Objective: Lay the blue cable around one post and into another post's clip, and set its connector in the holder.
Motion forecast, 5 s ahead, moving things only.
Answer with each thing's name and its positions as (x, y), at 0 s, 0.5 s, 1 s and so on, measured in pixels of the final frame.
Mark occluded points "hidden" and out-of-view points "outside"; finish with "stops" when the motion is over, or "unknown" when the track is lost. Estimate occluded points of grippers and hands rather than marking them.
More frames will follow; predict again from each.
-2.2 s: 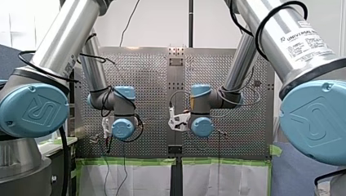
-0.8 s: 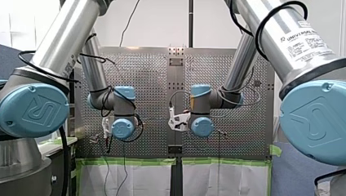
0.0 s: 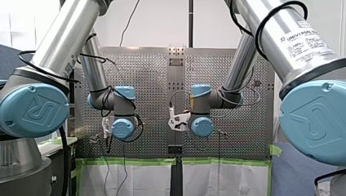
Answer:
blue cable: (125, 157) (125, 158) (124, 160) (123, 162) (121, 161) (114, 156) (110, 149) (112, 141) (114, 131) (111, 120) (103, 110)
robot's left gripper: (136, 119) (137, 120) (136, 131) (136, 131) (136, 131) (126, 124) (119, 117) (118, 106) (120, 91) (115, 71) (107, 49)
robot's right gripper: (188, 116) (187, 116) (187, 116) (183, 122) (176, 131) (181, 123) (188, 112) (189, 90) (180, 65) (174, 52) (167, 52)

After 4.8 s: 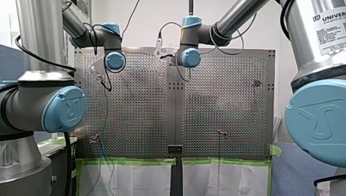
blue cable: (107, 113) (98, 106) (94, 102) (95, 104) (96, 106) (96, 108) (96, 110) (97, 113) (97, 115) (99, 117) (100, 119)
robot's left gripper: (111, 58) (98, 35) (96, 42) (100, 42) (99, 44) (97, 47) (90, 53) (93, 57) (94, 67) (98, 69) (101, 72)
robot's right gripper: (169, 55) (166, 48) (161, 47) (159, 45) (156, 53) (155, 46) (155, 50) (159, 55) (160, 61) (162, 68) (163, 70)

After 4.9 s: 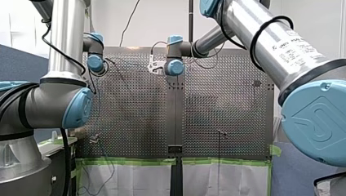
blue cable: (100, 119) (101, 120) (102, 120) (106, 115) (112, 111) (119, 108) (129, 106) (137, 106) (146, 105) (149, 107) (151, 110)
robot's left gripper: (101, 70) (102, 77) (105, 84) (105, 84) (106, 84) (106, 84) (107, 84) (108, 84) stops
robot's right gripper: (162, 69) (166, 76) (172, 83) (185, 90) (199, 96) (214, 102) (231, 108) (248, 114) (264, 134) (282, 148) (297, 159)

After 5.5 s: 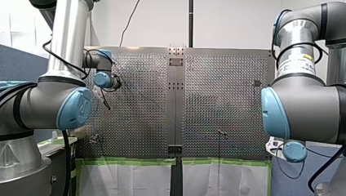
robot's left gripper: (119, 84) (123, 86) (116, 87) (113, 92) (114, 90) (109, 74) (112, 55) (114, 47) (114, 42) (112, 40) (111, 50)
robot's right gripper: (291, 155) (286, 149) (284, 148) (283, 148) (282, 148) (281, 148) stops

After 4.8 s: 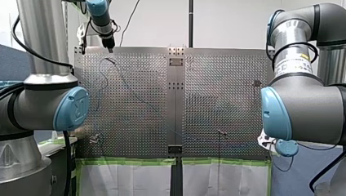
robot's left gripper: (111, 47) (111, 51) (105, 51) (100, 50) (97, 50) (97, 49) (99, 44) (107, 67) (104, 66) (105, 70) (104, 72)

